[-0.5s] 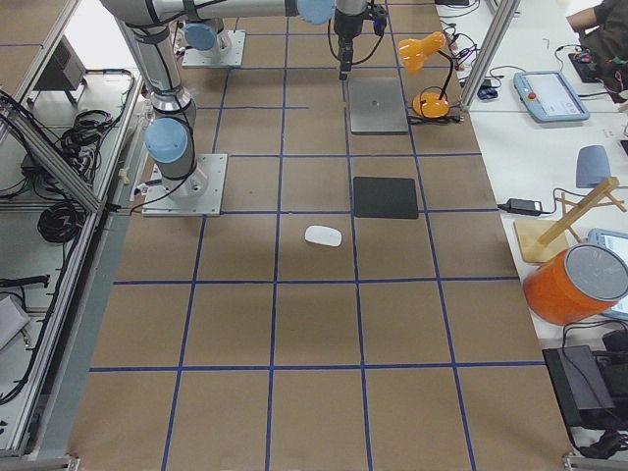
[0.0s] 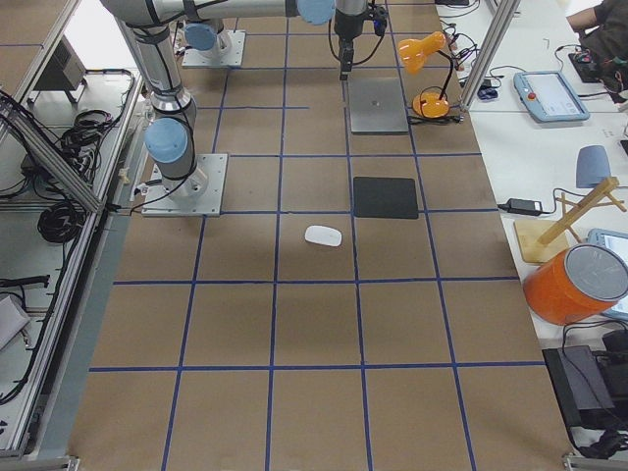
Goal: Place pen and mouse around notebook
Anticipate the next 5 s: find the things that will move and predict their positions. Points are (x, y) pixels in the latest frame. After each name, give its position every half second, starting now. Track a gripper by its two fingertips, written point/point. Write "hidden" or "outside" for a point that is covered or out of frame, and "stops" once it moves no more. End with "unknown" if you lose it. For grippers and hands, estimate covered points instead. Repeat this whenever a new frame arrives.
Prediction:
white computer mouse: (323, 235) (323, 235) (323, 235) (323, 235) (323, 235) (323, 236) (323, 236) (323, 236) (344, 222) (369, 203) (388, 186)
pink pen: hidden hidden hidden (316, 18) (316, 18) (316, 18) (316, 18) (316, 18) (325, 12) (334, 20) (339, 40)
robot's left gripper: outside outside outside outside/(328, 2) (320, 7)/(319, 16) (318, 13)/(318, 19) (318, 15)/(318, 21) (318, 16)/(318, 18) (322, 11)/(323, 13) (340, 15)/(343, 16) (339, 40)/(343, 42)
robot's right gripper: (342, 61)/(343, 80) (344, 65)/(345, 84) (346, 99)/(348, 120) (334, 178)/(336, 202) (328, 213)/(329, 238) (325, 220)/(326, 244) (322, 225)/(322, 249) (324, 230)/(324, 248) (340, 226)/(340, 242) (375, 183)/(375, 197) (389, 181)/(391, 195)

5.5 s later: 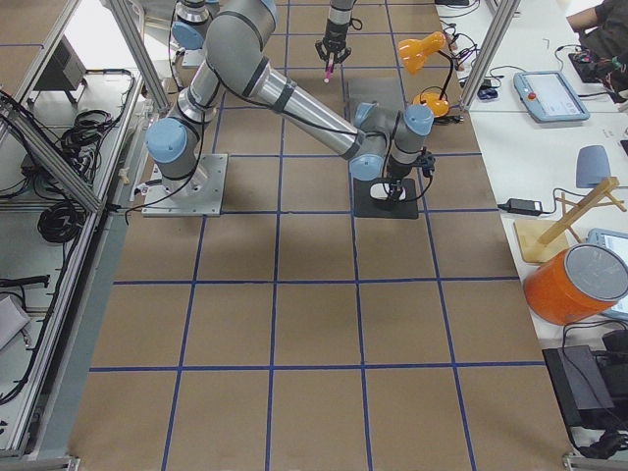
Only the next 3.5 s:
pink pen: (329, 68) hidden (309, 108) stops
robot's left gripper: (327, 69)/(332, 70) (318, 99)/(322, 99) (310, 106)/(314, 107) (307, 102)/(319, 104) (308, 62)/(327, 74) outside/(325, 11) outside outside
robot's right gripper: (388, 186)/(389, 200) (387, 183)/(388, 203) (392, 165)/(394, 186) (381, 115)/(383, 135) (356, 62)/(357, 81) (353, 56)/(354, 76) stops

